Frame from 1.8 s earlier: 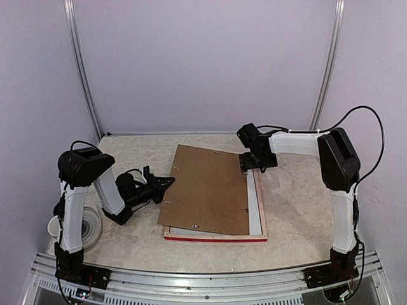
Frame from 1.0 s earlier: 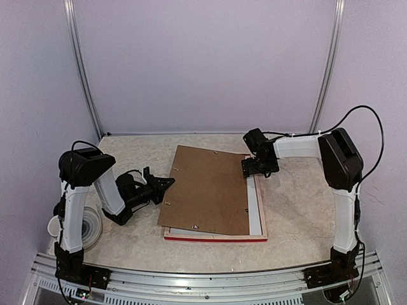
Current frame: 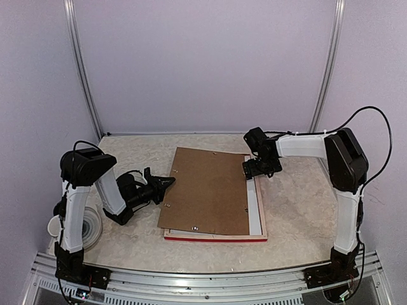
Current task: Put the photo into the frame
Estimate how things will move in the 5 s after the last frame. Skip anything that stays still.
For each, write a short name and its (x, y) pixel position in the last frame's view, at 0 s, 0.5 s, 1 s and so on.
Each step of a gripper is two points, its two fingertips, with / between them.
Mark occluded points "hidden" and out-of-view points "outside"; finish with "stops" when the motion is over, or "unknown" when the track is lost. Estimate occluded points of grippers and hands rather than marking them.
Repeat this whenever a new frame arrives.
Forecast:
brown backing board: (207, 189) (207, 189) (207, 188) (208, 188) (210, 189) (213, 189) (218, 188) (221, 189) stops
robot's left gripper: (175, 183)/(175, 179) (174, 176)/(174, 173) (175, 180)/(176, 176) (176, 180)/(180, 173) (179, 184)/(184, 178) (181, 184)/(188, 178) (185, 184)/(192, 179) (190, 187)/(198, 182) (190, 188)/(199, 183) (187, 187)/(198, 180) (184, 185)/(197, 178)
robot's right gripper: (249, 175)/(271, 169) (253, 175)/(275, 170) (253, 180)/(275, 178) (254, 175)/(274, 178) (249, 171)/(268, 177) (246, 176)/(264, 183) stops

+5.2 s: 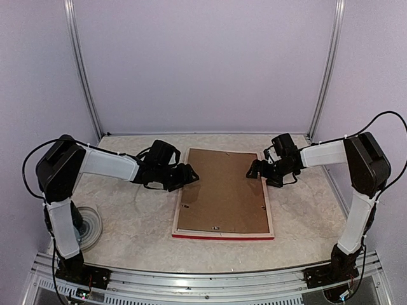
robot's left gripper: (185, 184)/(198, 178) (185, 185)/(199, 181) (186, 177)/(201, 175) (187, 178)/(203, 177) (185, 177)/(201, 178) (184, 179)/(198, 182) (178, 173)/(194, 176) (174, 179)/(189, 182) (175, 180)/(189, 182) (174, 180)/(189, 182) (173, 173)/(188, 176)
robot's right gripper: (247, 176)/(265, 183) (247, 176)/(265, 183) (247, 176)/(265, 183) (252, 177)/(271, 183) (254, 172)/(275, 174) (255, 179)/(277, 179) (255, 179)/(277, 178) (254, 179)/(276, 178) (254, 176)/(277, 175) (256, 179)/(278, 177) (255, 172)/(278, 170)

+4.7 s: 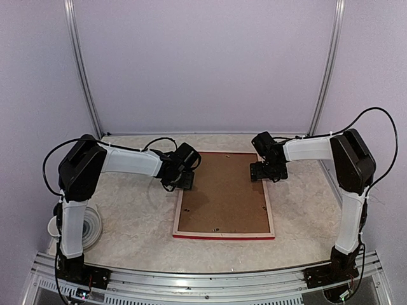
robot's left gripper: (173, 180)/(189, 183) (173, 159)/(189, 160) (178, 157)/(193, 160) (177, 162)/(191, 165) (175, 162)/(189, 166) (198, 180)/(213, 186) (201, 188)/(216, 194) (201, 188)/(216, 194) (202, 189)/(216, 194) (213, 187)/(228, 193) (228, 197)/(241, 203)
robot's right gripper: (256, 177)/(278, 176) (254, 158)/(276, 157) (255, 163)/(277, 161) (255, 163)/(276, 161) (259, 166)/(281, 164) (258, 173)/(280, 170) (257, 173)/(278, 170) (258, 171)/(280, 168) (259, 172)/(280, 169) (260, 173)/(273, 170) (260, 173)/(271, 171)

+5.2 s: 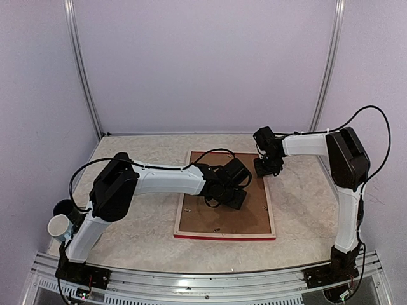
robot's left gripper: (228, 197)/(241, 203) (228, 197)/(241, 203) (228, 197)/(241, 202) (228, 197)/(241, 202) (228, 197)/(241, 202) (226, 196)/(241, 202) (223, 192)/(239, 199) (223, 194)/(240, 201) (231, 199)/(247, 207) (232, 205)/(248, 212) (232, 209)/(247, 216)
robot's right gripper: (261, 173)/(268, 172) (262, 173)/(266, 172) (262, 173)/(268, 171) (262, 170)/(269, 169) (259, 173)/(268, 171) (259, 177)/(273, 175) (261, 186)/(278, 183) (269, 193)/(287, 191) (269, 202)/(288, 200) (265, 208)/(282, 205) (263, 207)/(279, 204)

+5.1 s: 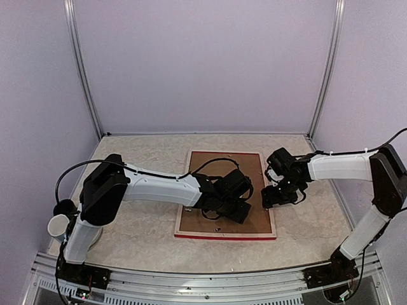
robot's right gripper: (263, 205)/(279, 202) (267, 207)/(283, 203) (263, 208)/(279, 203) (261, 209)/(276, 205) (265, 209)/(278, 206) (265, 208)/(277, 205) (268, 207)/(274, 205) (270, 201)/(278, 199) (270, 205)/(277, 203) (269, 203)/(277, 202) (267, 207)/(274, 205)

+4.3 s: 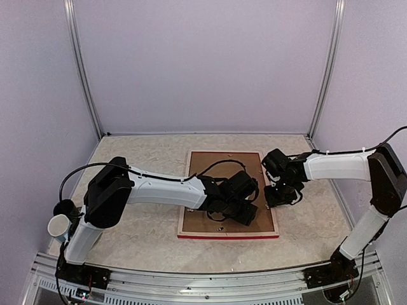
robot's left gripper: (239, 211)/(254, 218) (239, 211)/(254, 218) (239, 211)/(254, 218) (239, 211)/(254, 218) (239, 211)/(254, 218) (240, 211)/(254, 218) (240, 211)/(254, 218) (240, 211)/(254, 218) (233, 196)/(251, 203) (192, 178)/(217, 184) (176, 159)/(199, 161)
robot's right gripper: (269, 204)/(277, 202) (267, 207)/(275, 206) (269, 206)/(273, 205) (270, 205)/(274, 204) (264, 195)/(277, 193) (266, 204)/(276, 201) (268, 203)/(276, 201) (269, 204)/(276, 202) (266, 198)/(280, 195) (262, 197)/(281, 193) (261, 200)/(281, 196)

